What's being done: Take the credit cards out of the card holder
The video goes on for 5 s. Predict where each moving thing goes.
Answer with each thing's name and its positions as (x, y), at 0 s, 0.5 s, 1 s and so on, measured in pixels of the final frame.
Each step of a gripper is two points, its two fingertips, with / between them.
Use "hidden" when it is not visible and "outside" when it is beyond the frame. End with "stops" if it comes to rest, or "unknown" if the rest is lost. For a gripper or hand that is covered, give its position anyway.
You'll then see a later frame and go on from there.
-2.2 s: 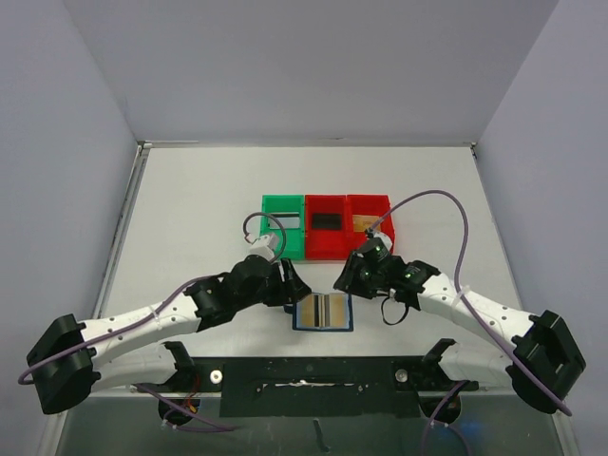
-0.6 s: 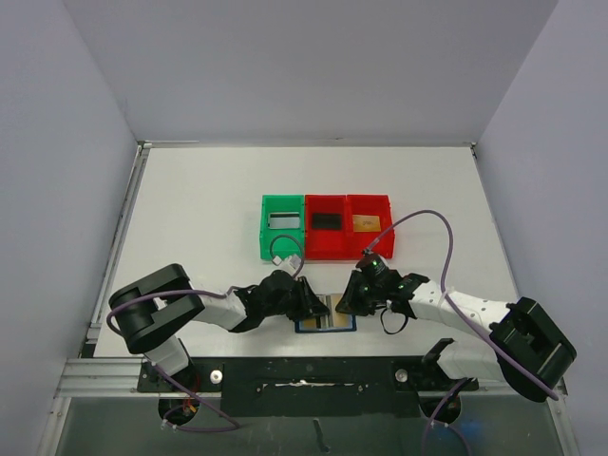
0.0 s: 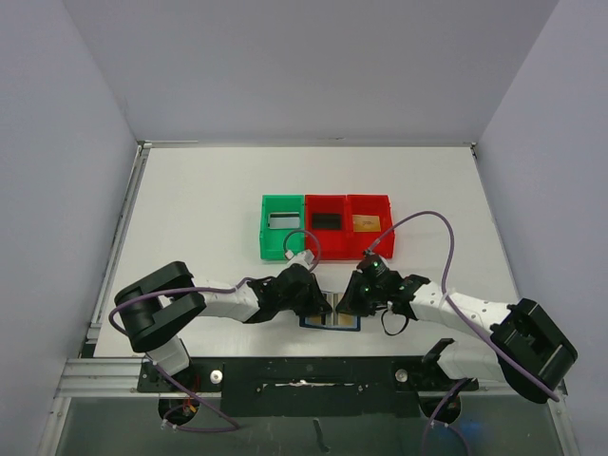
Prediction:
blue card holder: (330, 312) (330, 312) (330, 312) (329, 311) (329, 311) (328, 310) (325, 309) (320, 310) stops
gold card with black stripe: (339, 311) (339, 311) (339, 311) (339, 310) (338, 309) (337, 308) (335, 308) (330, 309) (327, 309) stops
gold card with black stripe: (315, 311) (315, 311) (315, 311) (315, 310) (314, 310) (314, 310) (311, 309) (305, 310) stops
robot's left gripper: (331, 309)/(331, 309) (331, 310)/(331, 310) (331, 310)/(331, 310) (331, 310)/(331, 310) (330, 309)/(333, 309) (329, 309)/(333, 308) (327, 308)/(327, 308) (317, 310)/(317, 310) (312, 310)/(315, 310) (319, 310)/(326, 308) (319, 310)/(319, 310)

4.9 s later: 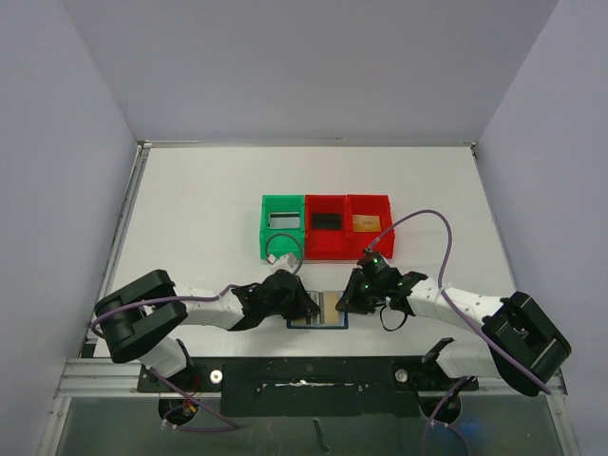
gold card with black stripe: (326, 309) (317, 310) (316, 310) (316, 310) (315, 310) (308, 309) (301, 299) (302, 287) (305, 282) stops
robot's left gripper: (320, 310)/(320, 310) (309, 310)/(309, 310) (307, 311)/(307, 311) (307, 311)/(310, 310) (311, 313)/(314, 311) (308, 311)/(308, 311) (298, 302)/(298, 302) (300, 292)/(300, 292) (303, 285)/(303, 285) stops
robot's right gripper: (337, 308)/(339, 308) (337, 308)/(339, 308) (329, 293)/(336, 295) (320, 309)/(326, 311) (317, 309)/(322, 311) (321, 306)/(328, 308) (321, 274)/(343, 274) (315, 274)/(329, 272) (319, 275)/(325, 275) (317, 282)/(318, 281) (316, 279)/(316, 279)

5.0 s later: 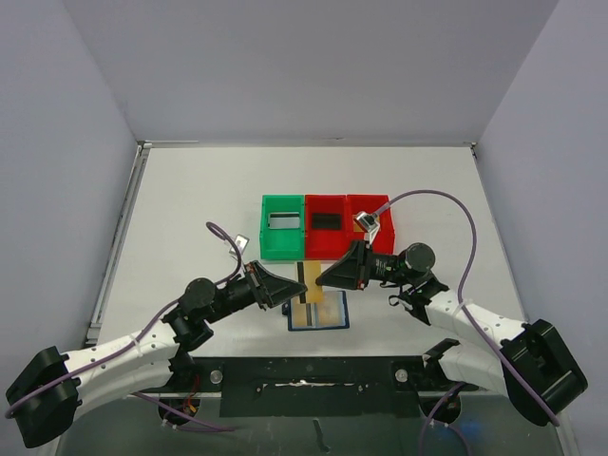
gold card with black stripe: (310, 282) (306, 283) (311, 275) (367, 221) (369, 220) (368, 222) (368, 222) hidden hidden (368, 222) (368, 222)
robot's left gripper: (306, 286)/(306, 286) (303, 287)/(303, 287) (297, 286)/(302, 287) (266, 289)/(282, 285) (265, 296)/(283, 293) (267, 297)/(285, 294) (268, 297)/(286, 294) (270, 297)/(288, 293) (278, 288)/(295, 285) (277, 288)/(293, 285) (286, 299)/(305, 297)
robot's right gripper: (316, 279)/(316, 278) (308, 280)/(308, 280) (312, 273)/(312, 273) (371, 222)/(371, 222) (380, 224)/(380, 224) (370, 210)/(370, 210) (370, 214)/(370, 214) (366, 222)/(367, 219) (370, 221)/(372, 216) (369, 198)/(386, 187) (355, 228)/(371, 237)

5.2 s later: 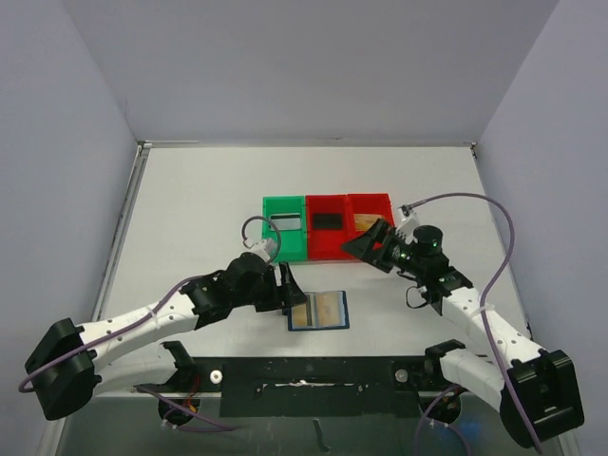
robot's left gripper: (289, 303)/(307, 300) (292, 312)/(308, 310) (301, 317)/(308, 317) (294, 312)/(305, 310) (283, 309)/(295, 306) (293, 308)/(299, 307) (296, 309)/(296, 309) (296, 313)/(296, 313) (297, 306)/(304, 305) (304, 309)/(309, 309) (304, 311)/(306, 311)
robot's right gripper: (342, 246)/(357, 255) (328, 285)/(341, 294) (314, 300)/(323, 305) (313, 306)/(320, 309) (310, 305)/(317, 309) (312, 306)/(316, 308) (316, 309)/(316, 309) (318, 307)/(318, 307) (320, 305)/(324, 306) stops

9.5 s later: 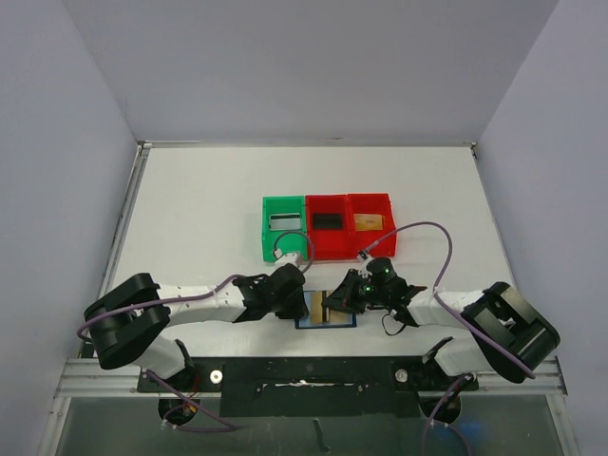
gold card with black stripe: (320, 307) (324, 300) (333, 287) (344, 271) (353, 268) (363, 260) (378, 247) (389, 229) (377, 224) (367, 221) (365, 221)
robot's left gripper: (308, 313)/(308, 313) (304, 313)/(306, 313) (296, 302)/(301, 302) (288, 298)/(297, 297) (280, 298)/(297, 295) (271, 294)/(291, 289) (247, 279)/(269, 273) (198, 248)/(223, 242) (192, 250)/(217, 244) stops
robot's right gripper: (323, 304)/(323, 304) (328, 298)/(328, 298) (336, 285)/(336, 285) (349, 269)/(349, 269) (355, 272)/(355, 272) (365, 267)/(365, 267) (387, 249)/(387, 249) (396, 221)/(396, 221) (393, 219)/(393, 219) (378, 219)/(378, 219) (373, 218)/(373, 218)

